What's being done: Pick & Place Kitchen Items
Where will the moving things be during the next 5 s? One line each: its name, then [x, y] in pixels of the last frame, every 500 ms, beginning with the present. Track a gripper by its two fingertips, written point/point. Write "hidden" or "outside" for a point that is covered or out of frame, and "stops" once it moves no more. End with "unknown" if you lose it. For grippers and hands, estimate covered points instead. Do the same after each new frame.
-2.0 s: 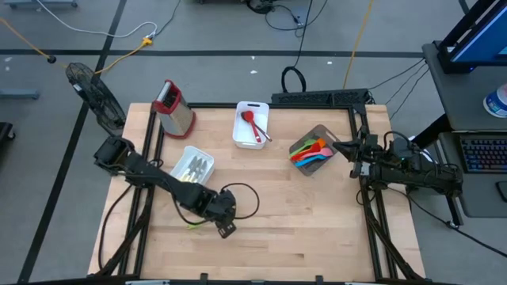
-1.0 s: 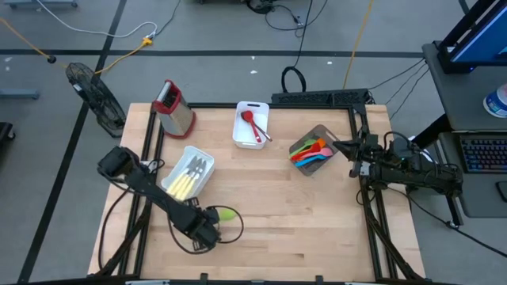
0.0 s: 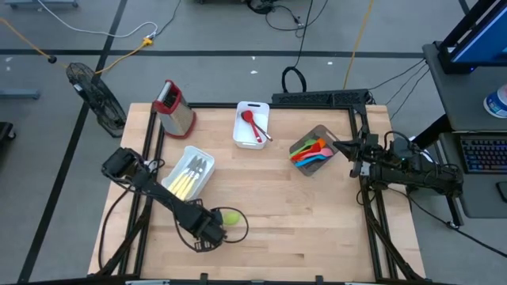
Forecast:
lime green spoon: [213, 222] [233, 224] [251, 222] [266, 198] [280, 174] [278, 134] [265, 118] [254, 122] [252, 125] stops
robot's left gripper: [205, 226]/[205, 228] [222, 230]/[222, 232] [243, 227]/[243, 229] [256, 223]/[256, 225] [272, 188]/[272, 189] [277, 148]/[277, 148] [267, 130]/[268, 130] [255, 133]/[257, 132] [254, 132]/[255, 131] stops

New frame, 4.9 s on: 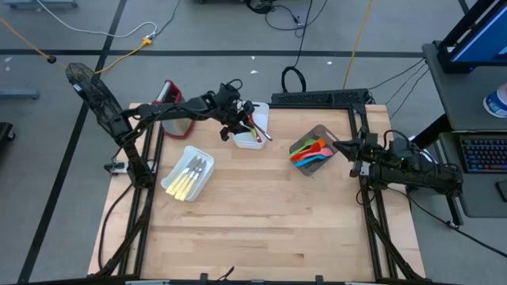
robot's left gripper: [251, 130]/[254, 128] [250, 129]/[257, 123] [248, 120]/[253, 123] [227, 135]/[234, 140] [197, 131]/[199, 141] [184, 146]/[182, 157] [183, 152]/[181, 163] [194, 164]/[192, 175] [196, 167]/[193, 178] [196, 160]/[196, 170] [195, 159]/[196, 168]
robot's right gripper: [333, 144]/[333, 144] [333, 144]/[333, 144] [333, 144]/[333, 144] [332, 146]/[332, 146] [332, 146]/[332, 146] [332, 146]/[332, 145] [332, 145]/[332, 145] [329, 153]/[329, 152] [319, 157]/[319, 157] stops

